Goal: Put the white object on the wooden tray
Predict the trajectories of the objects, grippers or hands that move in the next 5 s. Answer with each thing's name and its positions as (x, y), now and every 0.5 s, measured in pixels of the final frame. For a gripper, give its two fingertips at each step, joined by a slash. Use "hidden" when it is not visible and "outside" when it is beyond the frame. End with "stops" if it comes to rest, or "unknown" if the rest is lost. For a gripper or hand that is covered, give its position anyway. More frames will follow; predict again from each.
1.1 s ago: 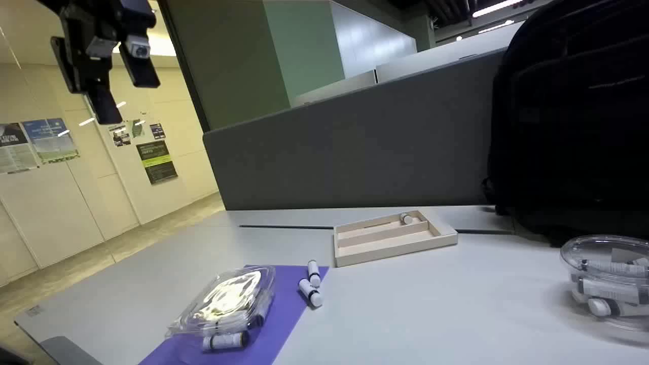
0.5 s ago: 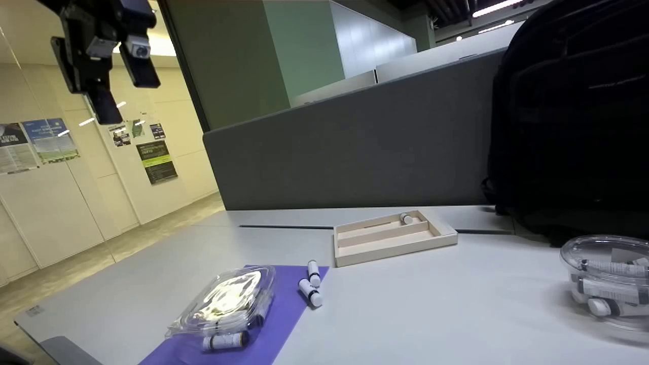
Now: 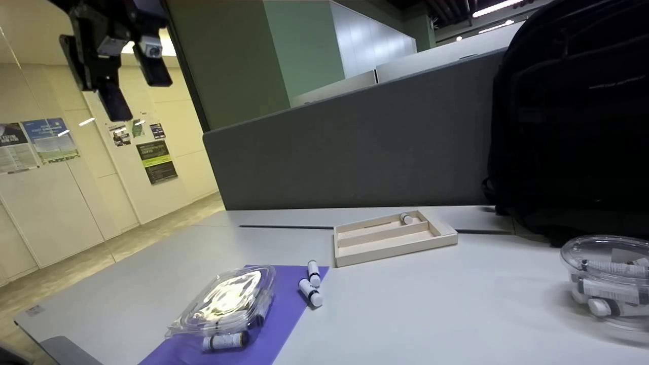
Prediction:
gripper: (161, 85)/(124, 117) (250, 102)/(195, 121) (290, 123)/(236, 140) (301, 119)/(254, 141) (296, 177)/(254, 191) (304, 233)/(262, 242) (319, 252)/(278, 264) (325, 251)/(286, 266) (335, 266)/(299, 286) (331, 283)/(301, 301) (317, 293)/(306, 301)

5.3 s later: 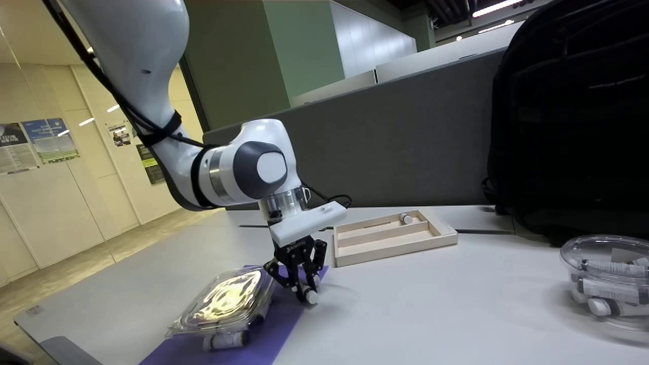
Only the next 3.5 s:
white vial with dark band: (307, 292) (298, 257) (313, 230) (330, 228) (340, 225) (347, 230) (353, 237) (354, 243)
gripper: (313, 292)/(303, 298) (304, 258)/(293, 263) (320, 233)/(309, 236) (340, 232)/(329, 234) (346, 227)/(336, 228) (349, 232)/(339, 233) (360, 242)/(350, 244) (360, 237)/(349, 239)

